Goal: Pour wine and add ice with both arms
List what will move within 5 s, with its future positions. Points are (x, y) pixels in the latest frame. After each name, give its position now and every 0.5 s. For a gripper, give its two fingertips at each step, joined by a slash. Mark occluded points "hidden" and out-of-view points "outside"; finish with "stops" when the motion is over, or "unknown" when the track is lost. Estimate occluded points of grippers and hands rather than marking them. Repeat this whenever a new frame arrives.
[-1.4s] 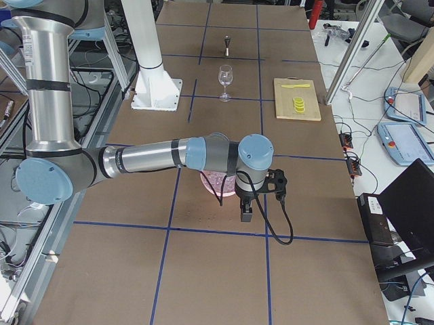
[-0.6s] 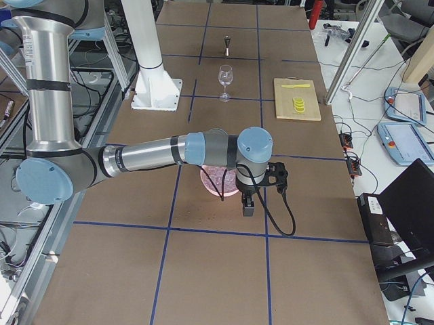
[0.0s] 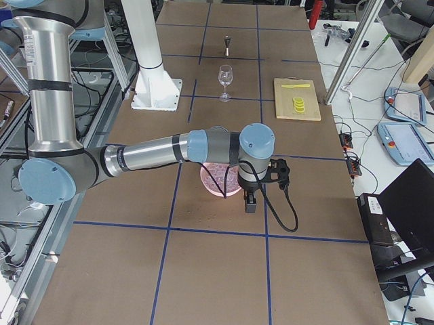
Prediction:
robot's left gripper: outside/(243, 3) (233, 9)/(232, 13) (227, 17)/(227, 21) (219, 28)/(220, 33) (215, 35)/(216, 40) (218, 36)/(219, 43) (222, 39)/(223, 47) (224, 42)/(225, 49) (225, 44)/(227, 51) (226, 44)/(228, 51) (229, 45)/(230, 49)
robot's right gripper: (246, 184)/(248, 208) (246, 182)/(248, 206) (246, 182)/(248, 206) (246, 182)/(248, 206) (248, 179)/(250, 203) (249, 177)/(251, 201) (249, 177)/(252, 200) (248, 177)/(251, 201) (248, 176)/(251, 200) stops

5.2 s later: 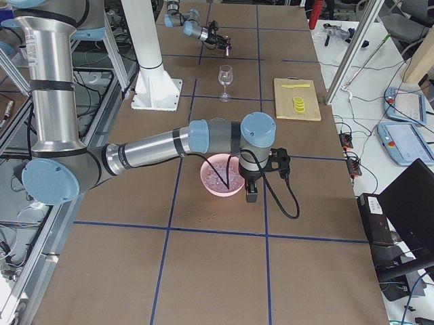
steel jigger: (227, 46) (228, 44) (229, 42) (234, 38) (238, 34) (242, 30) (243, 33) (241, 37) (238, 42) (234, 47) (232, 48)
robot's left gripper: (229, 45)/(230, 49) (229, 46)/(230, 48) (232, 43)/(232, 44) (238, 35)/(239, 36) (244, 33)/(244, 35) (246, 31)/(246, 33) (248, 32)/(248, 33) (248, 40)/(247, 42) (246, 45)/(245, 47) (240, 49)/(239, 52) (238, 52)/(237, 55)
robot's right gripper: (247, 174)/(249, 198) (246, 175)/(248, 199) (246, 175)/(248, 198) (246, 174)/(248, 198) (245, 173)/(247, 197) (246, 171)/(247, 195) (246, 170)/(248, 194) (246, 165)/(246, 188) (240, 156)/(239, 177) (232, 156)/(230, 176) (230, 155)/(228, 174)

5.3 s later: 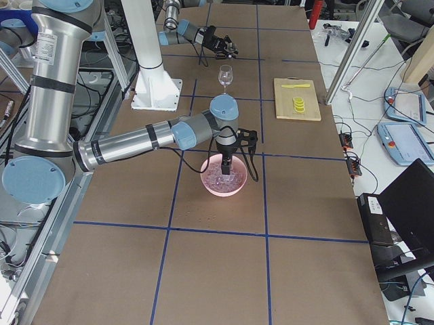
robot's left gripper: (238, 54)/(236, 57) (237, 54)/(236, 58) (239, 53)/(237, 57) (239, 52)/(238, 55) (238, 52)/(236, 56) (238, 53)/(236, 56) (238, 51)/(237, 55) (236, 51)/(235, 54) (235, 50)/(234, 54) (235, 49)/(234, 53) (236, 41)/(235, 45)

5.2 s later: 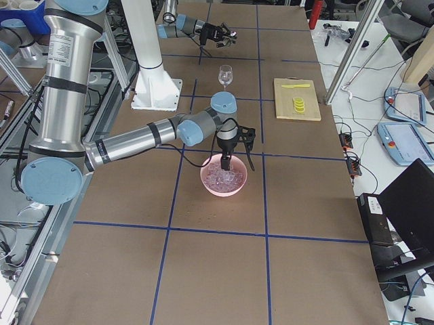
steel jigger: (230, 39) (231, 34) (232, 28) (233, 23) (233, 22) (233, 22) (232, 24) (232, 25) (232, 28) (232, 30) (232, 33)
clear ice cube: (227, 179) (227, 179) (227, 179) (227, 179) (227, 179) (227, 179) (228, 172) (230, 165) (231, 156) (234, 145) (235, 137)
robot's left gripper: (236, 39)/(235, 42) (239, 30)/(238, 33) (239, 24)/(238, 28) (238, 22)/(237, 26) (238, 22)/(237, 25) (238, 22)/(237, 25) (238, 22)/(237, 26) (238, 24)/(237, 28) (237, 28)/(237, 32) (237, 31)/(236, 34) (236, 34)/(236, 36)
robot's right gripper: (231, 152)/(227, 169) (229, 157)/(226, 174) (227, 163)/(226, 181) (227, 165)/(226, 182) (229, 168)/(228, 181) (228, 173)/(228, 181) (228, 175)/(227, 179) (231, 163)/(231, 168) (235, 150)/(235, 154) (237, 140)/(237, 145) (239, 130)/(239, 135)

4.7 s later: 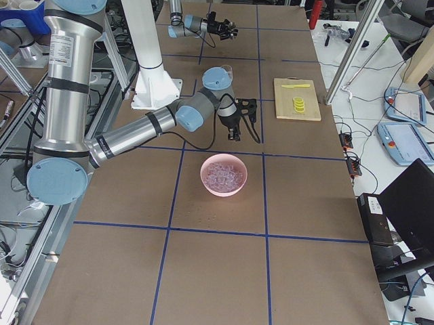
steel jigger: (233, 32) (232, 35) (231, 38) (231, 40) (231, 42) (231, 43) (230, 45) (229, 46) (229, 46) hidden hidden
clear ice cube: (235, 140) (236, 135) (237, 129) (237, 129) (237, 129) (237, 129) (237, 129) (237, 129) (238, 120) (239, 110) (239, 102)
robot's left gripper: (237, 32)/(236, 35) (236, 36)/(235, 38) (235, 39)/(234, 41) (235, 42)/(234, 43) (235, 43)/(234, 45) (234, 44)/(234, 46) (233, 46)/(233, 48) (233, 47)/(233, 49) (233, 47)/(233, 49) (233, 47)/(232, 51) (231, 46)/(229, 53)
robot's right gripper: (238, 135)/(238, 140) (240, 127)/(240, 132) (241, 124)/(241, 129) (241, 123)/(241, 128) (241, 123)/(241, 128) (241, 124)/(241, 129) (241, 124)/(241, 129) (241, 125)/(241, 129) (242, 115)/(242, 120) (243, 99)/(243, 104) (242, 93)/(242, 98)

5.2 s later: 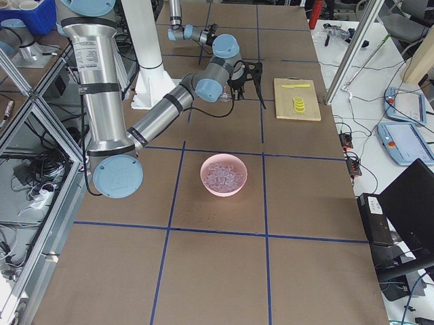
clear ice cube: (239, 100) (237, 93) (235, 87) hidden hidden hidden hidden hidden hidden (225, 72) (225, 78)
robot's left gripper: (232, 45)/(229, 53) (231, 40)/(228, 47) (228, 41)/(224, 48) (222, 37)/(217, 43) (213, 36)/(207, 40) (207, 34)/(200, 37) (205, 30)/(199, 33) (207, 27)/(202, 30) (208, 26)/(202, 29) (209, 23)/(204, 25) (220, 15)/(214, 19)
robot's right gripper: (242, 93)/(241, 98) (241, 89)/(241, 94) (238, 80)/(237, 85) (235, 77)/(235, 82) (234, 70)/(234, 74) (235, 61)/(234, 66) (233, 58)/(233, 62) (230, 61)/(230, 65) (229, 62)/(229, 67) (227, 56)/(225, 70) (232, 61)/(230, 76)

